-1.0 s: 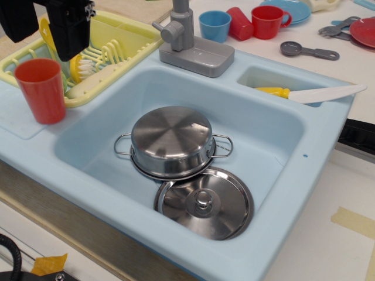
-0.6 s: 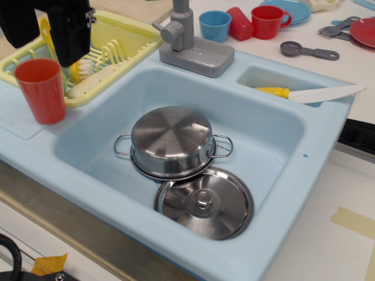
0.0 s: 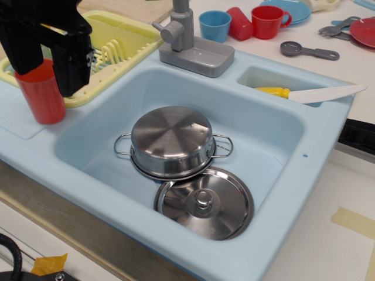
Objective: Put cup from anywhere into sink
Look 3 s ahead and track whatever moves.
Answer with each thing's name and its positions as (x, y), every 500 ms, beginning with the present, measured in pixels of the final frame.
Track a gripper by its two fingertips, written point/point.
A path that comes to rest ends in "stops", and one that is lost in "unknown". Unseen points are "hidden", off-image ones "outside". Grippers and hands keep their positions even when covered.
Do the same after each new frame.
red plastic cup: (42, 90) (39, 93) (38, 94) (41, 96) (67, 84) (113, 94) (149, 186)
black robot gripper: (26, 73)/(67, 95) (33, 92)/(63, 110) (42, 109)/(54, 118) (43, 110)/(55, 119) (73, 101)/(86, 110) (112, 95)/(127, 106) (122, 92)/(153, 117)

